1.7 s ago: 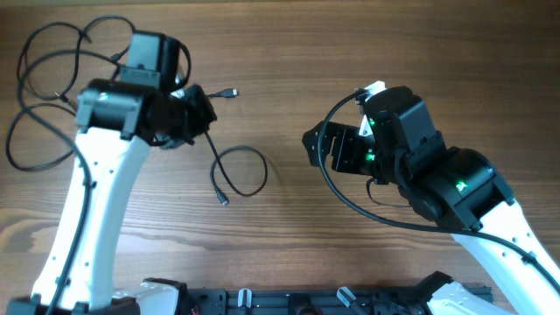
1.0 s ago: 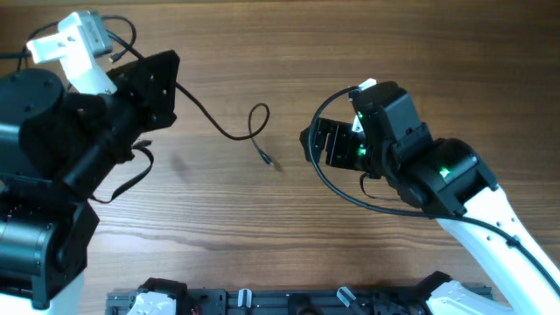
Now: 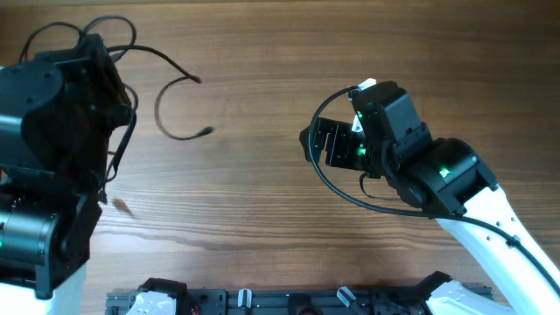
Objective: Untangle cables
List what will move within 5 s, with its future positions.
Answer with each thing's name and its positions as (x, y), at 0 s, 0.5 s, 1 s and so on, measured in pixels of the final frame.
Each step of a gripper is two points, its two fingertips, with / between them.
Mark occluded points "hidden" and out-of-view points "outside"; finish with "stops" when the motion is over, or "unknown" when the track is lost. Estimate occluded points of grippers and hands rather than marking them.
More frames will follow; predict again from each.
black USB cable: (145, 108) (185, 100) (117, 148) (89, 179) (84, 188) (78, 186) (77, 186) (80, 186) (80, 193) (78, 205) (76, 222)
robot's left gripper: (96, 39)/(96, 39) (146, 38)/(146, 38) (61, 108)/(60, 107) (18, 152)/(17, 152) outside outside outside (39, 164)/(44, 123) (44, 166)/(47, 150) (55, 168)/(55, 168) (52, 198)/(66, 178)

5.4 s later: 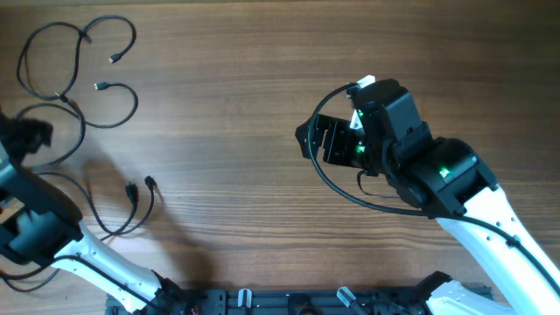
black USB cable: (74, 222) (74, 222) (74, 222) (74, 222) (74, 222) (74, 222) (74, 222) (75, 218) (76, 213) (77, 203) (78, 193)
robot's left gripper: (26, 181)/(49, 143) (120, 110)/(148, 76) (160, 106)/(195, 80) (41, 190)/(56, 137) (63, 242)/(58, 199) (71, 270)/(57, 232) (77, 275)/(65, 241) (69, 260)/(63, 246) (48, 240)/(48, 236) (42, 219)/(44, 214) (47, 187)/(52, 182)
robot's right gripper: (299, 132)/(342, 140) (300, 136)/(343, 144) (305, 147)/(349, 156) (320, 148)/(364, 156) (319, 147)/(365, 153) (315, 144)/(361, 150) stops

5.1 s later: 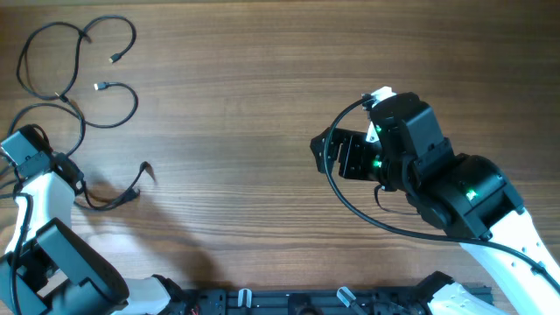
black USB cable: (79, 191) (79, 194) (75, 201) (74, 201) (74, 201) (74, 202) (74, 205) (70, 207) stops
robot's left gripper: (45, 187)/(53, 181) (33, 202)/(66, 168) outside/(1, 130) outside/(6, 218) (10, 297)/(6, 253) (18, 276)/(16, 252) outside outside outside (28, 153)/(56, 115) (56, 165)/(85, 134)
robot's right gripper: (314, 143)/(359, 149) (314, 145)/(360, 150) (314, 145)/(360, 151) (315, 145)/(360, 151) (311, 144)/(356, 151) (306, 141)/(351, 149) (306, 140)/(350, 149) (305, 140)/(350, 148) stops

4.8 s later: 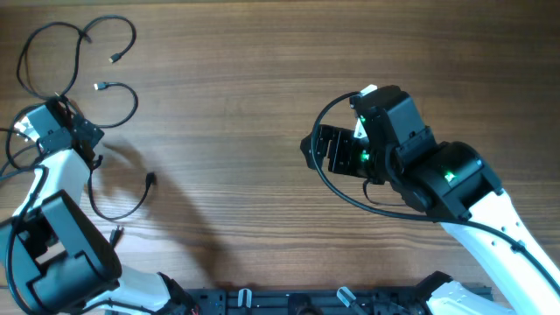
black USB cable: (68, 210) (68, 210) (65, 212) (59, 214) (58, 220) stops
robot's left gripper: (52, 164)/(82, 132) (66, 154)/(78, 142) (58, 158)/(58, 157) (36, 154)/(36, 154) (7, 190)/(38, 156) (73, 112)/(111, 89) (186, 115)/(225, 110) (202, 123)/(239, 120) (174, 166)/(220, 169) (159, 217)/(207, 228) (163, 227)/(209, 235)
robot's right gripper: (304, 144)/(347, 152) (303, 143)/(347, 152) (304, 143)/(347, 153) (304, 143)/(347, 154) (304, 143)/(347, 154) (306, 141)/(350, 152) (326, 155)/(372, 160) (430, 220)/(477, 233) (434, 210)/(480, 231) (430, 203)/(475, 224) (430, 203)/(475, 224)

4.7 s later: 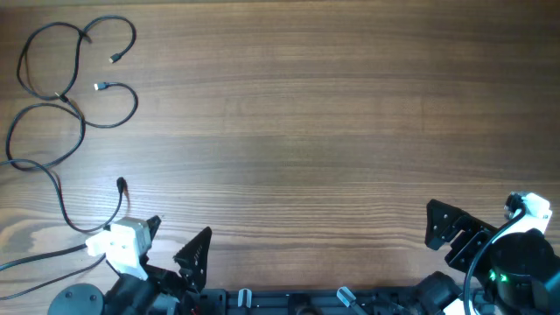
robot's left gripper: (160, 216)/(207, 227) (165, 238)/(210, 245) (166, 245)/(211, 251) stops
robot's right gripper: (430, 203)/(475, 224) (430, 203)/(475, 224) (451, 198)/(493, 228) (419, 165)/(469, 165) (404, 160)/(451, 155) (399, 158)/(446, 152) (401, 162)/(450, 158) stops

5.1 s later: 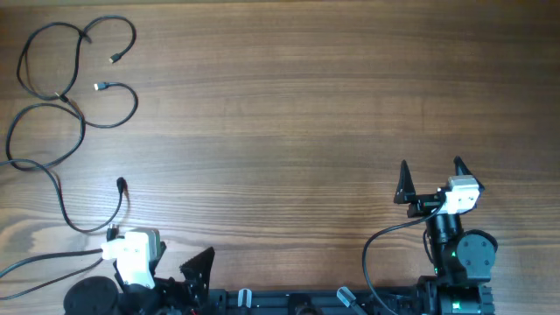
robot's left gripper: (166, 242)/(211, 248) (172, 183)/(220, 206) (175, 168)/(222, 194) (173, 162)/(219, 182) (159, 158)/(203, 167) (154, 167)/(197, 167) (132, 171)/(179, 165) stops

